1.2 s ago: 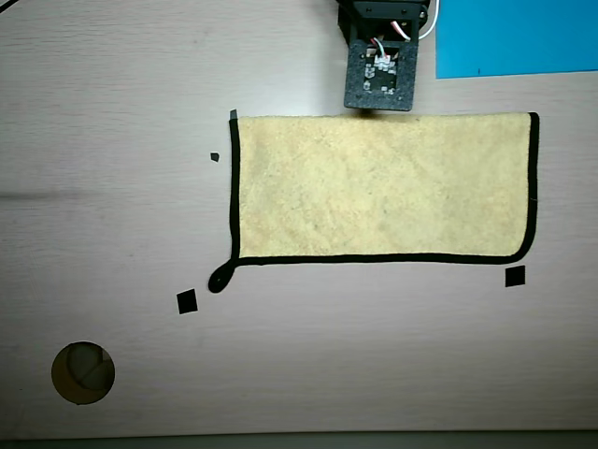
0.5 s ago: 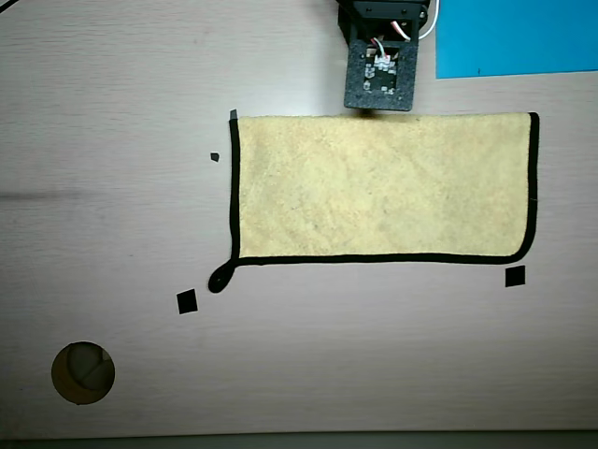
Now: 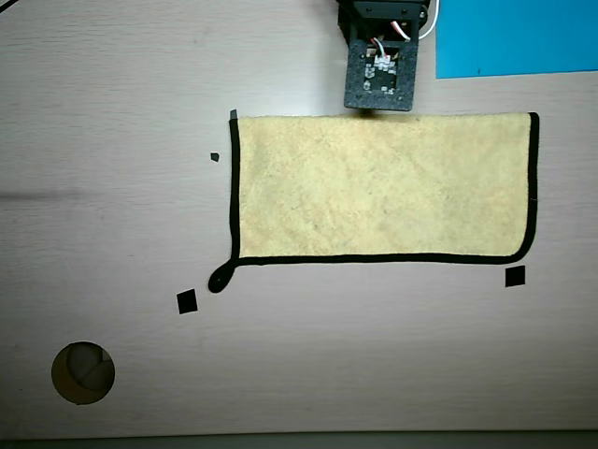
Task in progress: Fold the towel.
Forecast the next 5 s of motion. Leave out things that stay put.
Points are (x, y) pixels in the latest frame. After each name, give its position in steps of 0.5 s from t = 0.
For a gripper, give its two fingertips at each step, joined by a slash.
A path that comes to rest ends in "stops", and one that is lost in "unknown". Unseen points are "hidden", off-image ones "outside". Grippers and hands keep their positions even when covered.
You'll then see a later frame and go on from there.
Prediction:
yellow towel with black trim: (383, 188) (383, 188) (383, 188) (383, 189) (383, 189) (383, 190) (383, 190) (387, 188) (403, 189) (437, 197) (460, 199)
gripper: (362, 53)/(362, 53) (362, 53)/(362, 53) (360, 54)/(361, 54) (323, 79)/(328, 89) (268, 103)/(257, 130) (251, 128)/(239, 154) (255, 132)/(255, 132) (265, 138)/(265, 138) (320, 161)/(320, 161) (443, 182)/(443, 182) (521, 173)/(521, 173)

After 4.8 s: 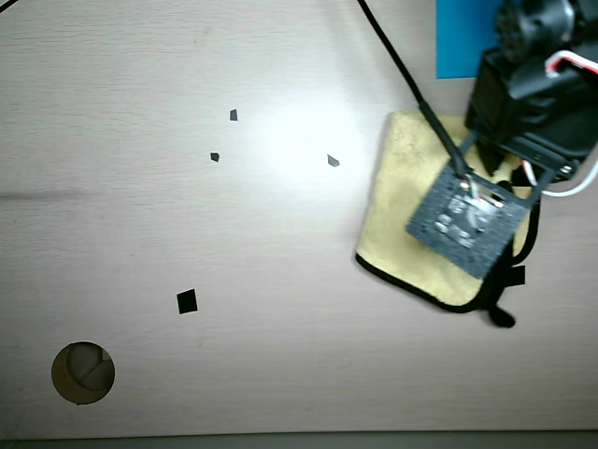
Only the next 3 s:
yellow towel with black trim: (451, 204) (473, 193) (467, 189) stops
gripper: (497, 178)/(497, 178) (546, 156)/(546, 156) (514, 137)/(514, 137) (512, 130)/(512, 130) (536, 130)/(554, 141) (538, 120)/(554, 130) (450, 92)/(452, 94)

